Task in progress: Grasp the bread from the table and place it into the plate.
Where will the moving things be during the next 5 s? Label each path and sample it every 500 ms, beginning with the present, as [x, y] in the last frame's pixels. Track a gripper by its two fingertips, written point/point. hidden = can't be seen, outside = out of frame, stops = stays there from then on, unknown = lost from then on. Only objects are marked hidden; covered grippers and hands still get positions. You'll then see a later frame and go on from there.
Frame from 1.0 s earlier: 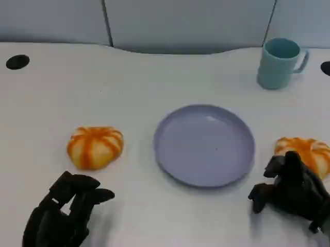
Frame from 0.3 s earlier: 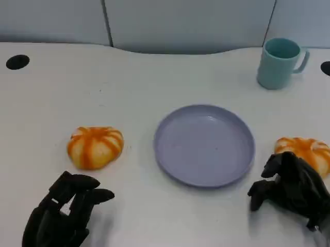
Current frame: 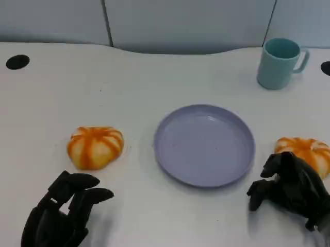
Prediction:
orange-striped bread roll: [95, 148] [95, 148] [95, 148] [95, 148] [95, 148] [95, 148] [96, 146] [96, 143] [97, 135] [114, 116] [162, 96]
left gripper: [113, 195]/[100, 182] [118, 209]/[116, 149] [101, 196]/[120, 126] [87, 175]/[118, 113] [82, 169]/[112, 112] [85, 164]/[107, 123] [87, 161]/[105, 127] [89, 158]/[103, 130] [90, 150]/[102, 126] [106, 133]/[120, 107] [148, 115]/[168, 89]
right gripper: [252, 210]/[261, 176] [250, 212]/[259, 178] [247, 214]/[255, 180] [246, 214]/[255, 180] [246, 214]/[254, 180] [246, 215]/[255, 181] [247, 215]/[256, 181] [247, 216]/[256, 181] [248, 216]/[256, 182] [249, 216]/[258, 182] [252, 217]/[261, 184]

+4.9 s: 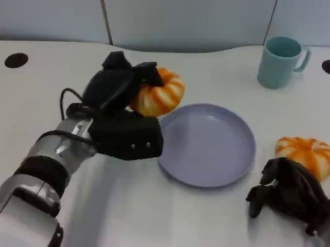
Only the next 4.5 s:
orange-striped bread roll: [157, 92] [185, 112] [203, 130] [202, 150] [200, 159] stops
left gripper: [143, 112]/[162, 85] [171, 129]/[192, 104] [188, 145]/[212, 120] [192, 152]/[216, 119] [200, 150]/[219, 108] [165, 139]/[179, 90] [111, 167]/[131, 126] [116, 178]/[109, 166] [118, 188]/[105, 183] [117, 195]/[104, 190]

